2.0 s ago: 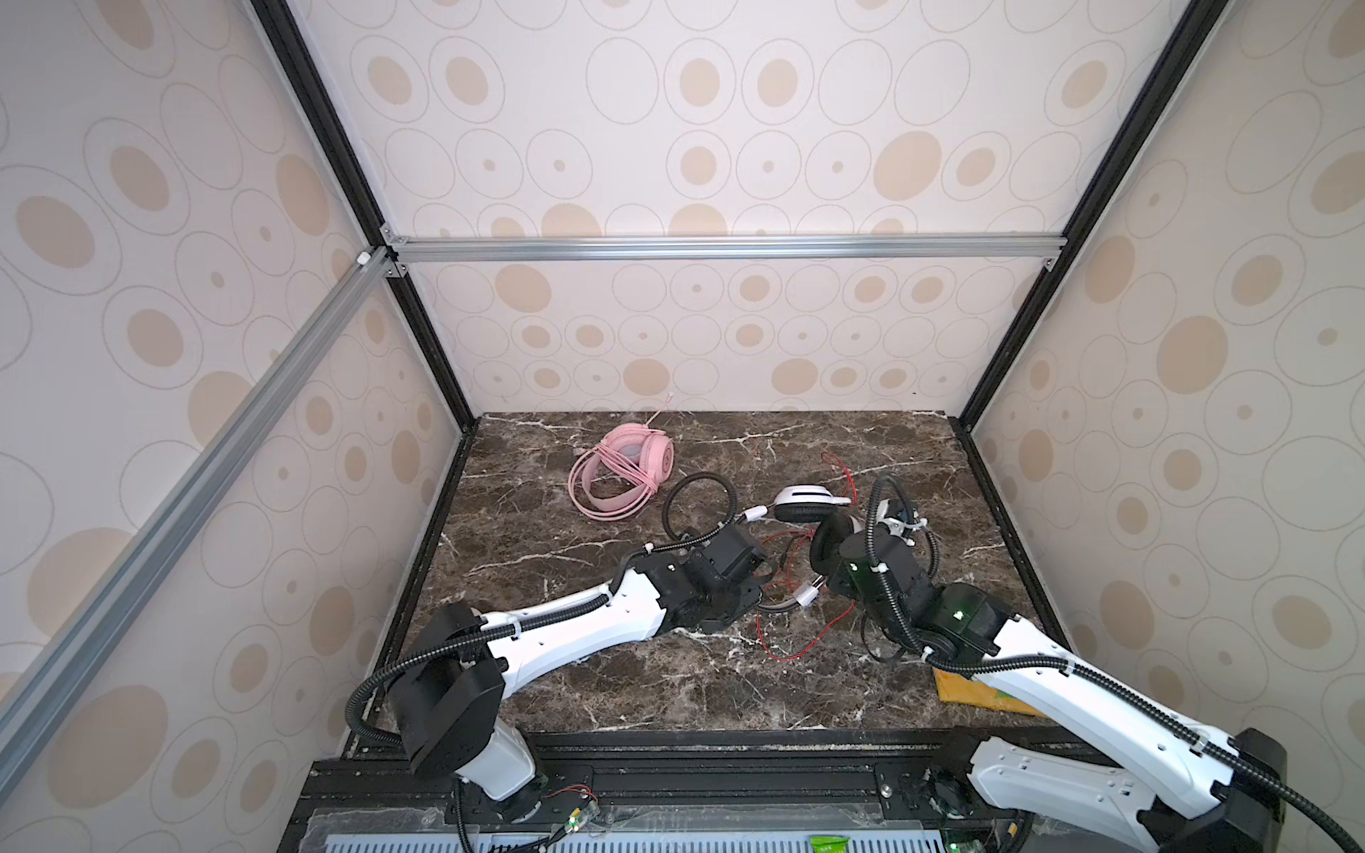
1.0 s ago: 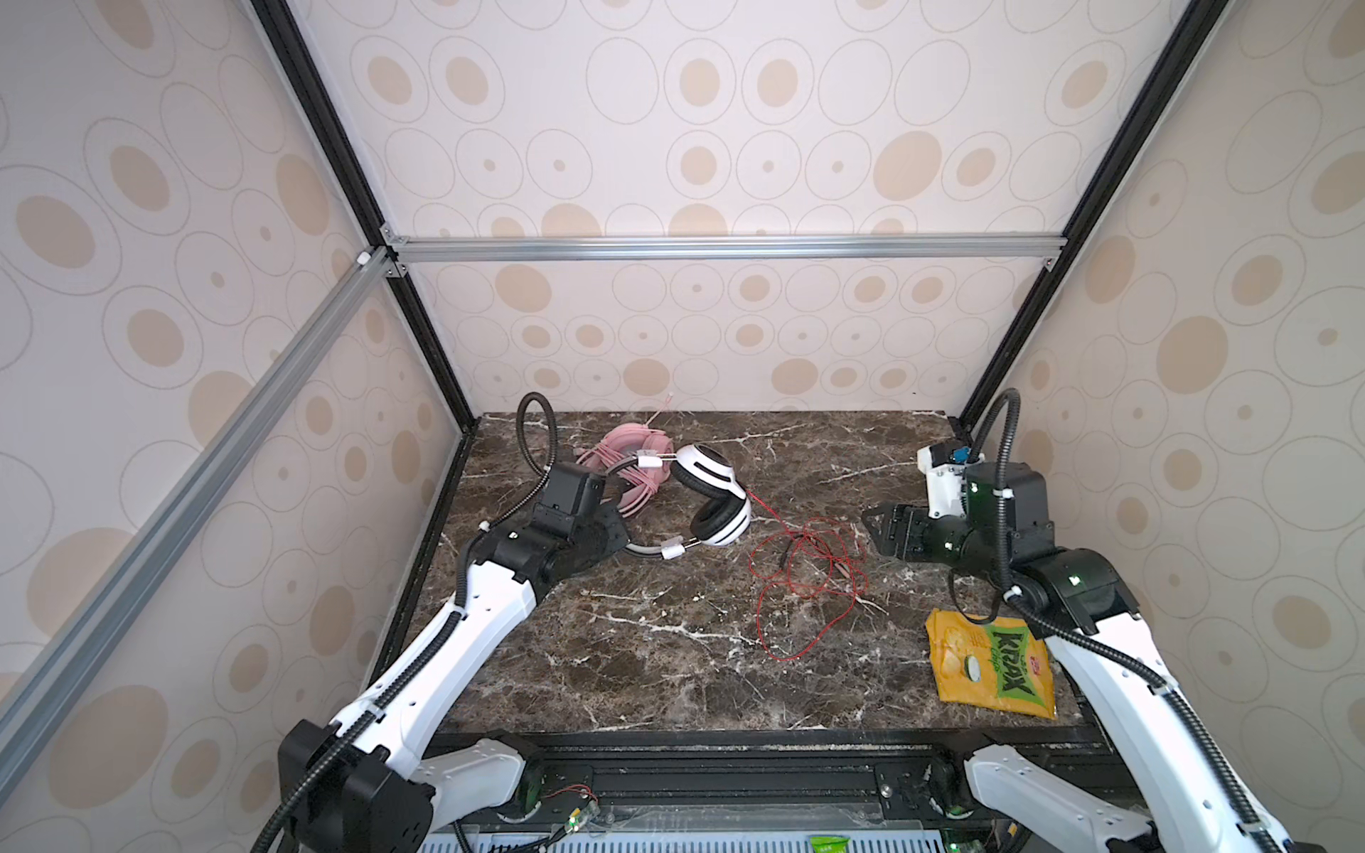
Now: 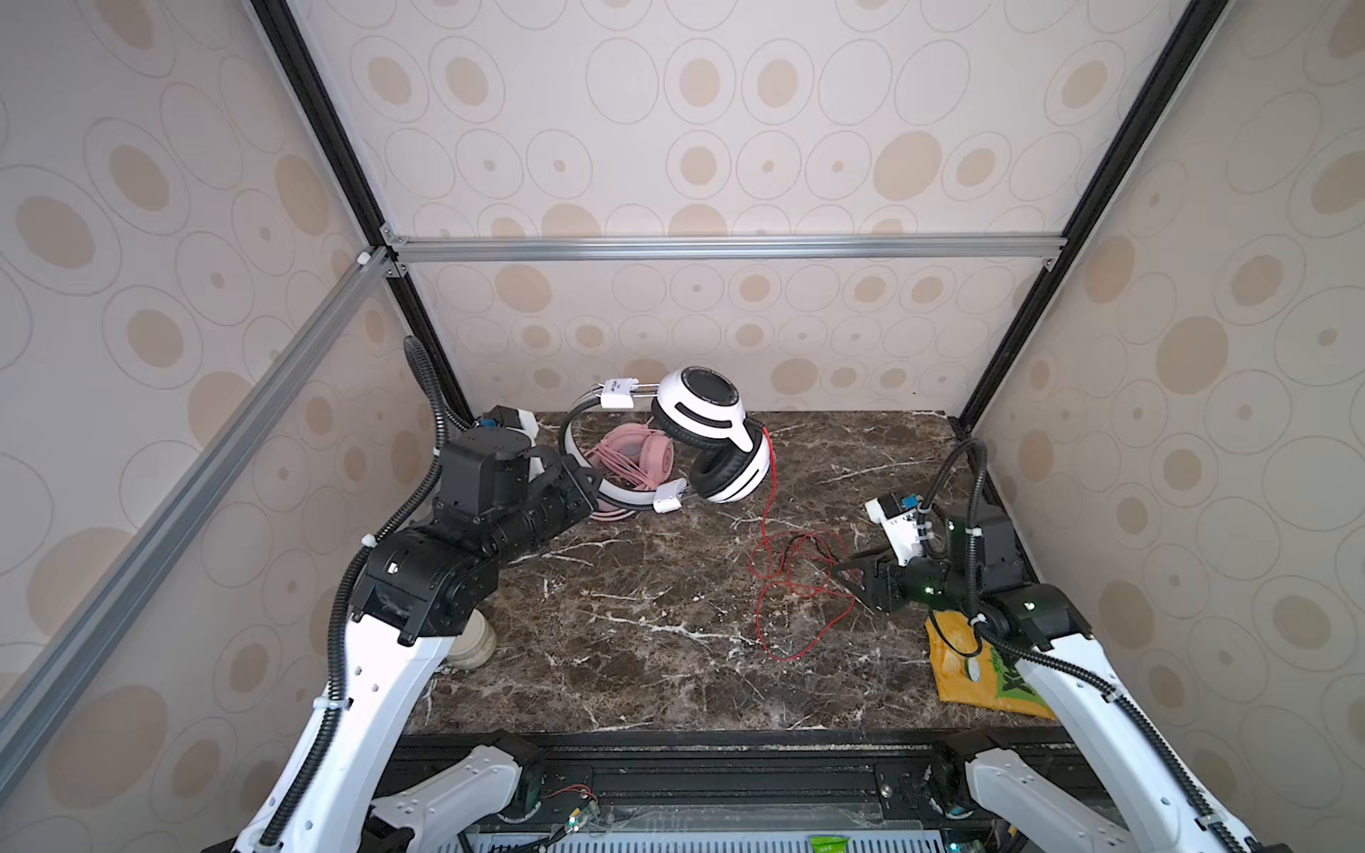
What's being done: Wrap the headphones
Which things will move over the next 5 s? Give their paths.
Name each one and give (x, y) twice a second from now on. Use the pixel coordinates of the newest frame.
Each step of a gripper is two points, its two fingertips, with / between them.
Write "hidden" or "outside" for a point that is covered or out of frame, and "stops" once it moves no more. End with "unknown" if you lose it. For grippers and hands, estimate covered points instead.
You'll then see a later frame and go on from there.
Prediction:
white and black headphones: (682, 439) (698, 419) (709, 399) (717, 374) (669, 432) (691, 499) (734, 539) (776, 572) (819, 605) (832, 611) (837, 611)
red headphone cable: (796, 563) (796, 558) (800, 554) (805, 551) (813, 554) (825, 568) (824, 574) stops
robot's left gripper: (598, 477)/(600, 476) (622, 461)/(623, 460) (634, 446)/(636, 444) (651, 416)/(653, 414) (593, 479)/(595, 477) (605, 528)/(607, 527) (707, 580)/(709, 580) (730, 588)/(732, 588) (736, 606)/(738, 606) (755, 599)/(757, 600) (758, 601)/(760, 601)
robot's right gripper: (831, 567)/(851, 557) (793, 577)/(808, 556) (773, 571)/(790, 550) (768, 545)/(771, 541) (845, 532)/(846, 532) (923, 503)/(924, 503) (899, 469)/(900, 468) (836, 479)/(837, 478) (809, 446)/(810, 445) (802, 481)/(803, 481) (807, 477)/(808, 476)

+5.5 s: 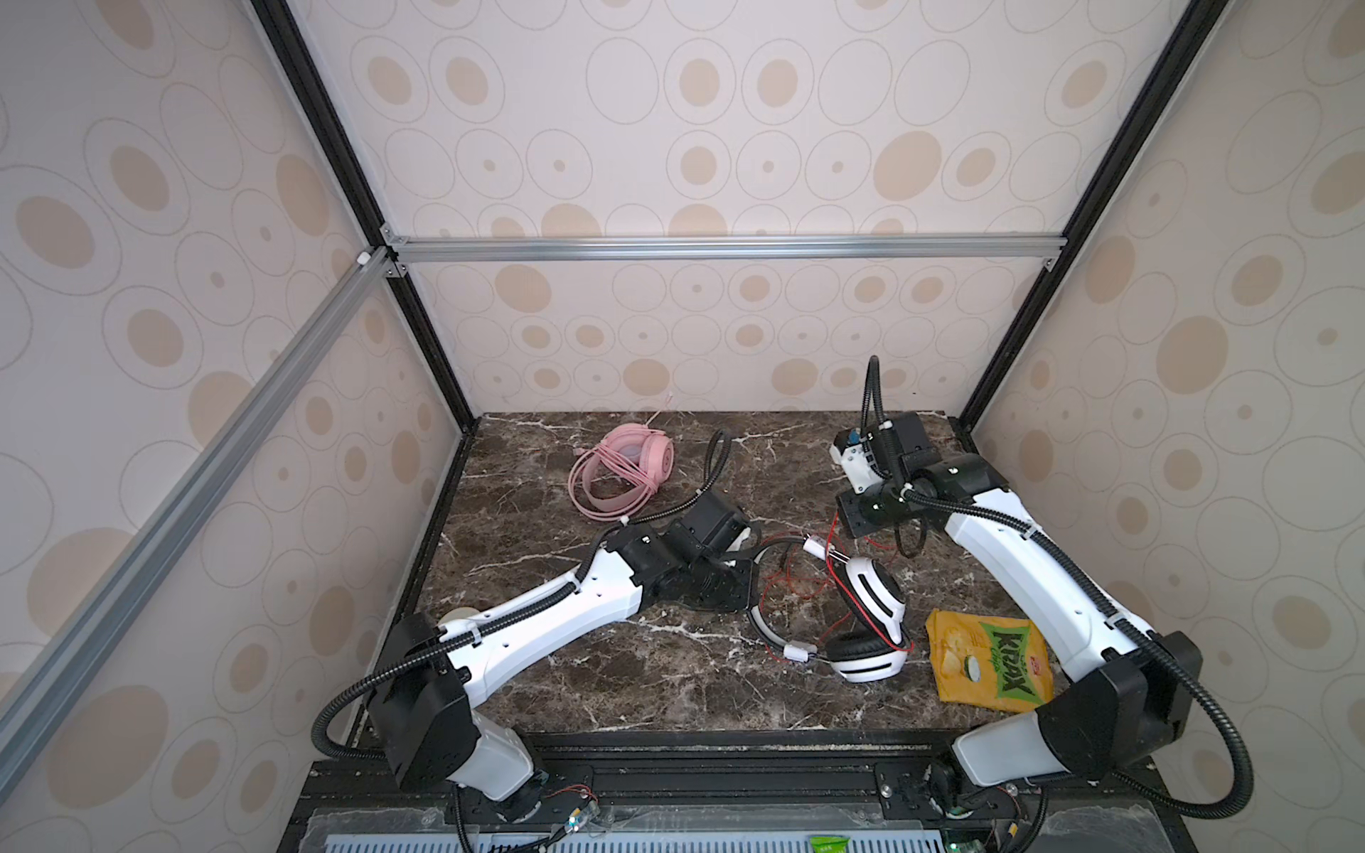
white and black headphones: (842, 610) (806, 512) (774, 434) (762, 437) (759, 435) (758, 433) (754, 430) (729, 393) (690, 367) (656, 391) (673, 425)
red headphone cable: (832, 580) (818, 571) (806, 564) (803, 567) (802, 569) (802, 569) (802, 569) (796, 562) (793, 559) stops
robot's left gripper: (754, 600)/(756, 600) (736, 536)/(738, 536) (696, 451)/(698, 451) (676, 456)/(678, 455) (675, 456)/(677, 455) (673, 456)/(675, 455) (670, 459)/(672, 458) (658, 432)/(660, 431) (612, 396)/(613, 395) (569, 420)/(571, 418) (576, 429)/(578, 428)
robot's right gripper: (842, 511)/(843, 510) (822, 522)/(841, 517) (828, 499)/(850, 501) (822, 512)/(843, 514) (805, 525)/(823, 529) (801, 517)/(817, 521) (801, 526)/(809, 527) (818, 548)/(819, 548) (825, 596)/(826, 596) (806, 586)/(807, 586) (757, 556)/(758, 555)

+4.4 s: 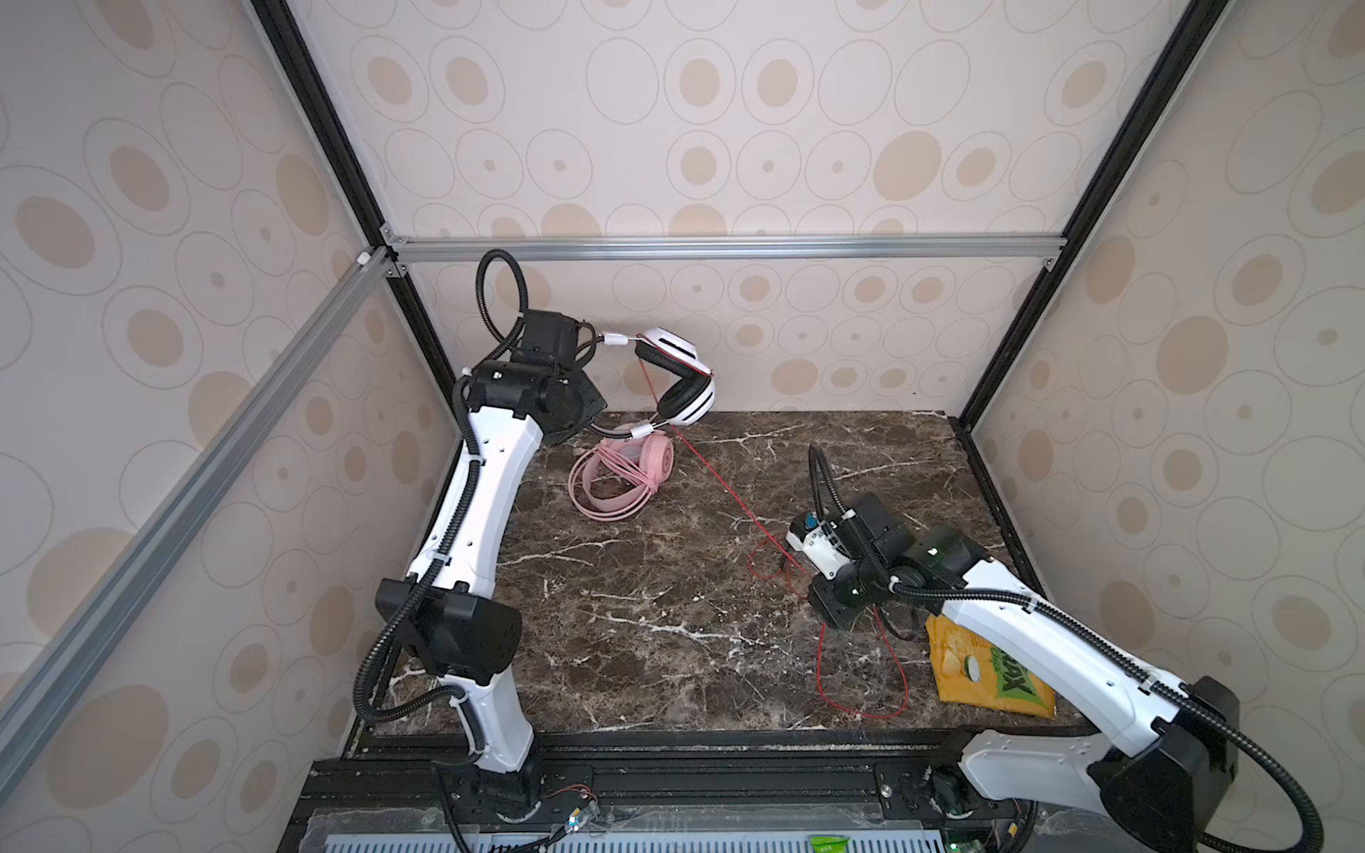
white and black headphones: (653, 384) (670, 418) (687, 453) (708, 485) (735, 515) (752, 532) (778, 522) (790, 465) (764, 427) (741, 413) (735, 412)
red headphone cable: (789, 559) (789, 551) (789, 542) (790, 534) (791, 524) (795, 519) (798, 536) (799, 543) (785, 535) (771, 528) (765, 525)
robot's left gripper: (579, 415)/(580, 413) (573, 429)/(575, 427) (595, 448)/(597, 447) (632, 478)/(635, 478) (664, 500)/(666, 500) (675, 506)/(677, 506) (698, 503)/(701, 503) (712, 448)/(714, 448) (674, 411)/(676, 411) (656, 418)/(658, 417) (652, 417)/(655, 417)
robot's right gripper: (805, 596)/(806, 596) (772, 555)/(773, 554) (783, 489)/(784, 488) (816, 449)/(816, 448) (811, 428)/(812, 427) (827, 413)/(828, 412) (802, 460)/(804, 460) (783, 497)/(791, 500) (792, 518)/(800, 522) (790, 526)/(800, 529) (748, 550)/(760, 554)

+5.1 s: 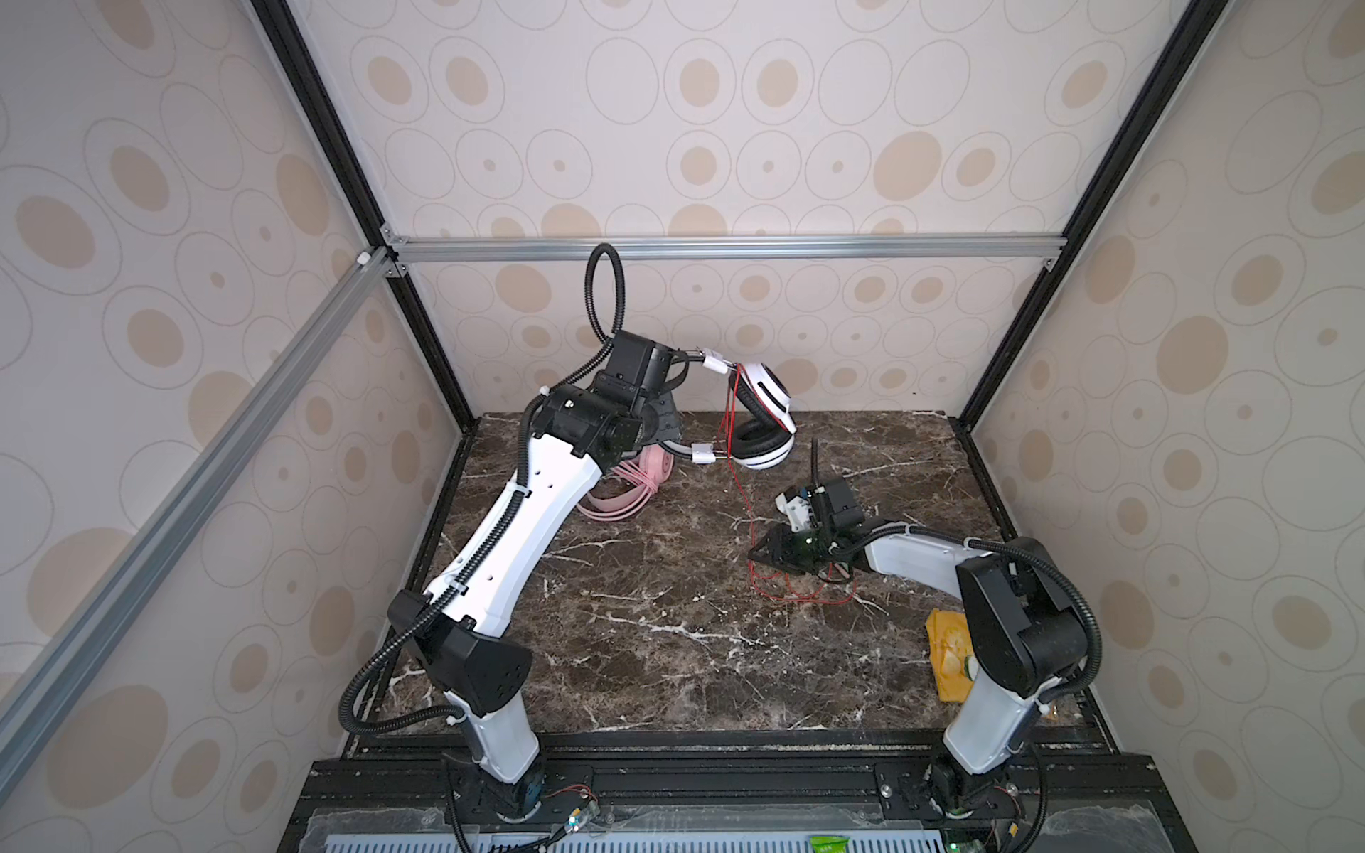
white and black headphones: (734, 412) (729, 414) (700, 420) (644, 401) (636, 405) (641, 434) (696, 483) (755, 537) (781, 567) (791, 578) (750, 493)
red headphone cable: (764, 525) (759, 525) (747, 529) (708, 537) (693, 522) (725, 517) (757, 527) (781, 543) (791, 546) (804, 546) (776, 512)
robot's left gripper: (651, 418)/(653, 418) (644, 421)/(646, 420) (612, 432)/(615, 431) (555, 430)/(557, 429) (553, 438)/(555, 437) (560, 469)/(562, 467) (593, 486)/(595, 485) (670, 539)/(672, 539) (693, 558)/(695, 558) (705, 556)/(708, 557) (667, 504)/(669, 503)
robot's right gripper: (749, 551)/(760, 556) (740, 561)/(748, 563) (734, 569)/(734, 570) (725, 606)/(726, 606) (720, 588)/(721, 587) (748, 510)/(749, 509) (770, 485)/(771, 484) (801, 461)/(802, 460) (817, 446)/(818, 445) (820, 459)/(821, 459) (797, 508)/(812, 506)

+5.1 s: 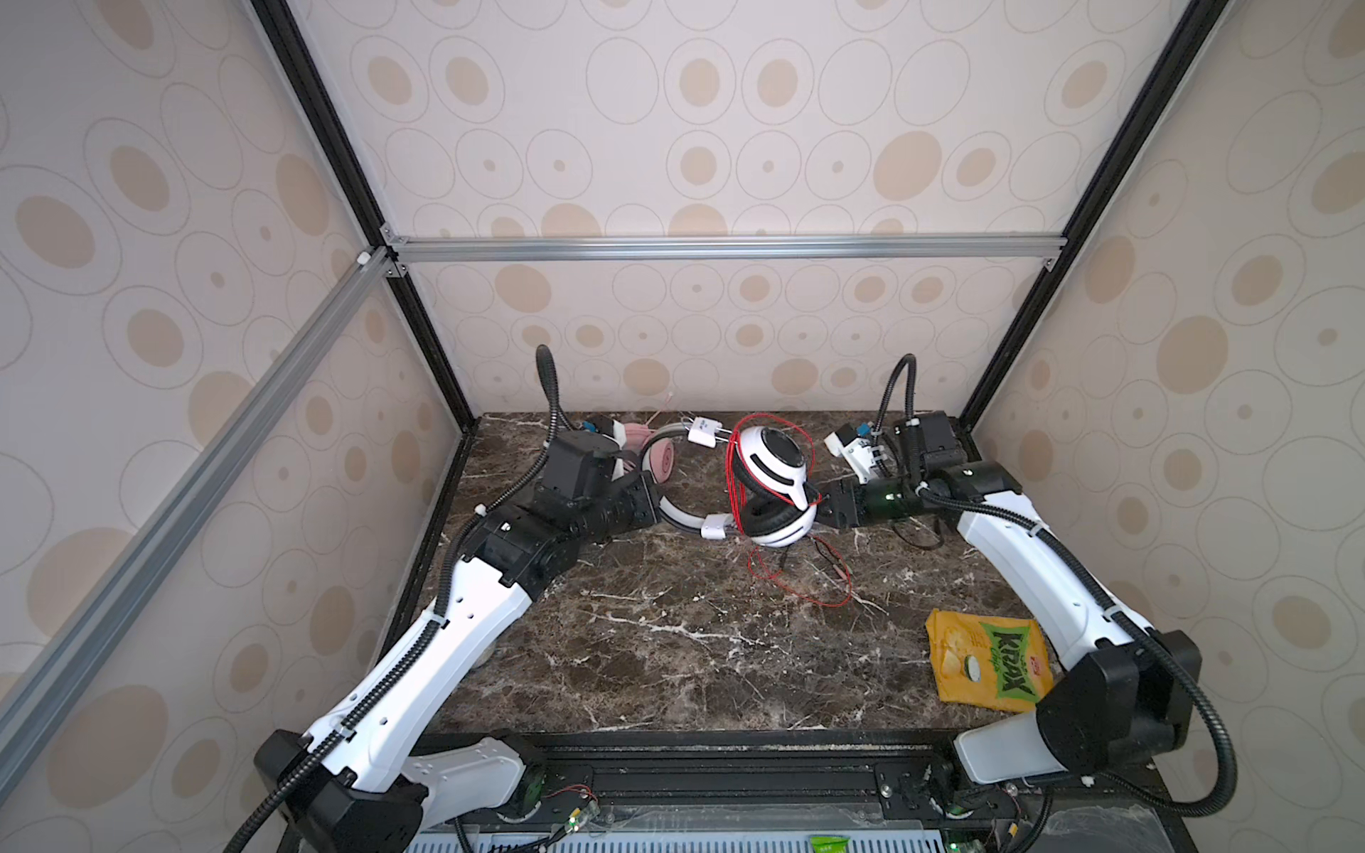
white and black headphones: (744, 482) (728, 430) (721, 414) (721, 416) (721, 416) (707, 410) (670, 392) (663, 414) (662, 451) (742, 531) (783, 562)
red headphone cable: (772, 508) (760, 502) (751, 498) (747, 495) (747, 495) (744, 487) (702, 461) (691, 473) (681, 485) (749, 534) (796, 549)
robot's left gripper: (660, 493)/(662, 492) (643, 446)/(645, 445) (641, 438)/(642, 437) (641, 440)/(642, 439) (641, 441)/(643, 440) (630, 438)/(632, 437) (590, 434)/(592, 432) (581, 451)/(583, 449) (579, 483)/(581, 482) (665, 515)/(667, 515) (710, 524)/(712, 525)
robot's right gripper: (799, 508)/(814, 507) (812, 526)/(826, 525) (765, 552)/(783, 553) (732, 530)/(748, 531) (721, 523)/(730, 524) (732, 556)/(733, 556) (761, 615)/(762, 615) (768, 639)/(768, 638) (769, 567)/(770, 566) (805, 517)/(806, 515) (846, 472)/(846, 471)

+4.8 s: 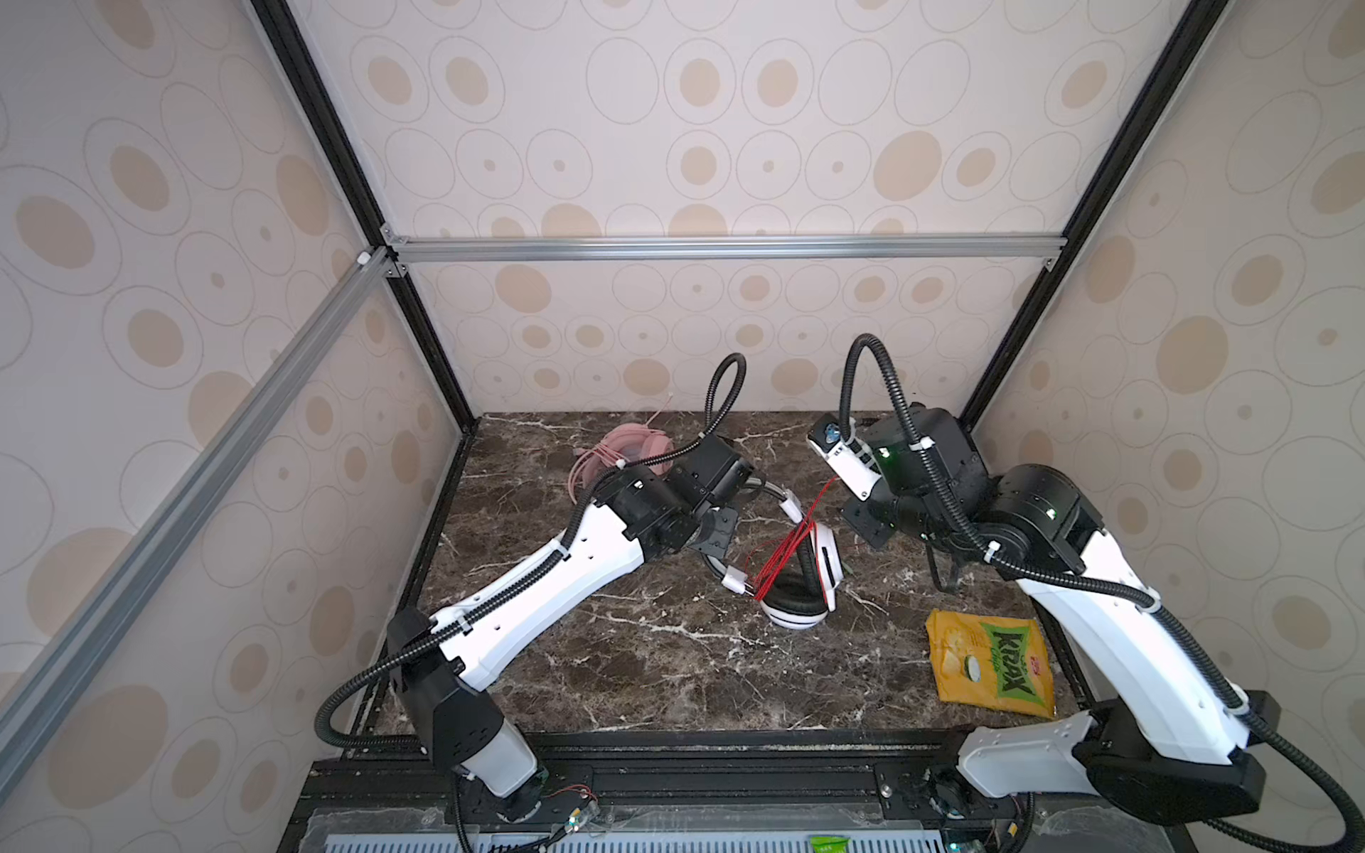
white and black headphones: (781, 561) (787, 565) (804, 527) (796, 467) (742, 393) (729, 395) (727, 400) (726, 401) (714, 388) (690, 357) (672, 333)
red headphone cable: (793, 548) (802, 550) (796, 536) (780, 506) (729, 466) (729, 461) (730, 462) (729, 463) (722, 459) (708, 451) (697, 444)
robot's left gripper: (705, 523)/(708, 524) (713, 519)/(715, 520) (734, 518)/(737, 519) (703, 452)/(705, 452) (637, 390)/(639, 389) (629, 415)/(631, 414) (628, 413)/(630, 412) (626, 414)/(628, 414) (612, 411)/(614, 410) (586, 380)/(588, 378) (582, 377)/(584, 375)
robot's right gripper: (844, 478)/(845, 478) (853, 478)/(854, 477) (829, 488)/(836, 485) (791, 534)/(798, 535) (797, 551)/(809, 553) (734, 568)/(748, 566) (714, 543)/(728, 542) (697, 541)/(707, 541) (707, 555)/(708, 555) (737, 580)/(737, 580) (749, 611)/(749, 611)

